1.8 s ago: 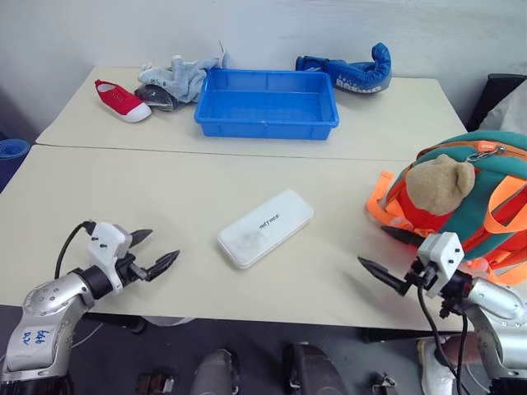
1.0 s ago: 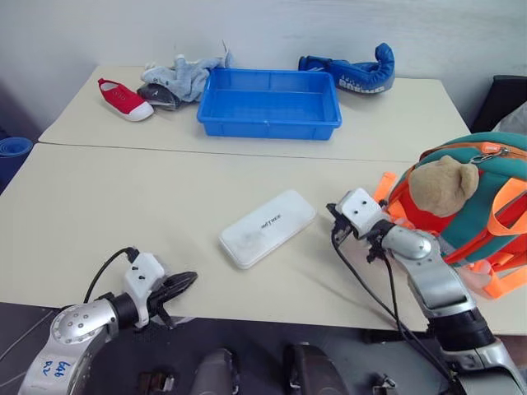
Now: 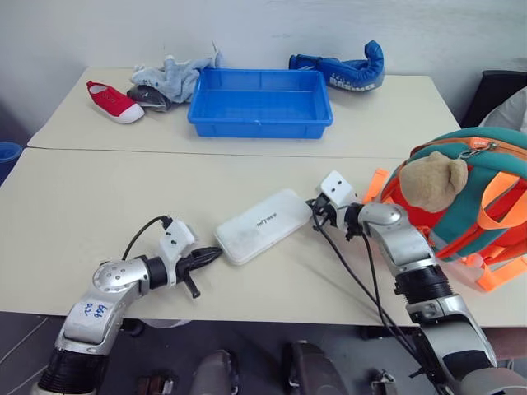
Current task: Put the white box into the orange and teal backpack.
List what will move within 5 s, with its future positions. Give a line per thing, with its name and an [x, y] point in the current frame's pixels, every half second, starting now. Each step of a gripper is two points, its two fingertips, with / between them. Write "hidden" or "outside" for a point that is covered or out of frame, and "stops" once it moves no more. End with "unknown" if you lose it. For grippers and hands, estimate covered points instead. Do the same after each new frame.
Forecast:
white box: [263, 226] [257, 229] [251, 232] [253, 241] [258, 255] [265, 261] [273, 266] [265, 262] [260, 260] [270, 246] [273, 239]
tan plush bear keychain: [438, 184] [438, 184] [438, 184] [438, 184] [438, 184] [441, 186] [450, 190] [450, 190] [450, 190] [450, 190] [443, 186]
left gripper: [221, 249]/[222, 251] [205, 244]/[207, 247] [189, 240]/[191, 243] [196, 242]/[198, 244] [203, 249]/[204, 252] [180, 255]/[190, 263] [189, 251]/[198, 252] [224, 259]/[237, 257] [229, 265]/[240, 265] [242, 253]/[249, 261] [245, 244]/[249, 258]
right gripper: [306, 203]/[308, 201] [306, 212]/[308, 210] [306, 221]/[308, 219] [306, 237]/[308, 234] [312, 259]/[313, 257] [342, 277]/[344, 274] [341, 285]/[342, 282] [318, 267]/[319, 265] [322, 278]/[323, 276] [378, 283]/[394, 275] [441, 259]/[482, 248]

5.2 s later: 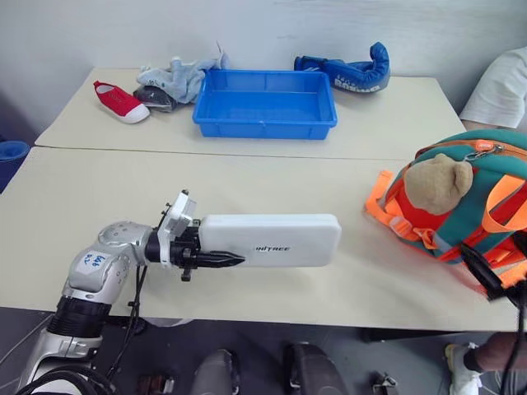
white box: [270, 240] [245, 211] [196, 202] [218, 185] [277, 170] [282, 153] [301, 186] [375, 189] hidden hidden hidden
orange and teal backpack: [468, 202] [461, 189] [390, 220] [383, 230] [396, 225] [405, 220] [409, 221] [410, 215] [409, 214] stops
tan plush bear keychain: [438, 184] [409, 162] [291, 216] [320, 238] [342, 226] [347, 216] [344, 223] [342, 205] [342, 203] [347, 202] [357, 207]
left gripper: [241, 245]/[245, 259] [219, 222]/[224, 235] [179, 214]/[184, 225] [196, 201]/[201, 212] [245, 183]/[250, 197] [249, 167]/[254, 180] [270, 188]/[271, 205] [346, 187]/[343, 205] [371, 179]/[366, 202] [317, 171]/[308, 215] [351, 192]/[343, 224]
right gripper: [459, 244]/[511, 232] [395, 209]/[436, 202] [309, 285]/[333, 263] [351, 294]/[368, 272] [357, 286]/[375, 265] [367, 281]/[383, 259] [367, 275]/[383, 254] [365, 269]/[381, 248] [357, 263]/[376, 243] [361, 256]/[380, 237] [363, 258]/[382, 239]

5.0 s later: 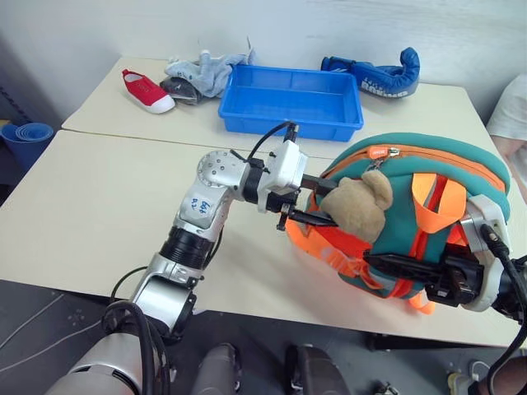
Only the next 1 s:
tan plush bear keychain: [357, 207] [291, 151] [292, 214]
left gripper: [351, 192]/[343, 224] [282, 148]/[281, 161] [282, 209]/[281, 222]
right gripper: [363, 258]/[382, 239] [377, 250]/[395, 232] [381, 243]/[402, 228]

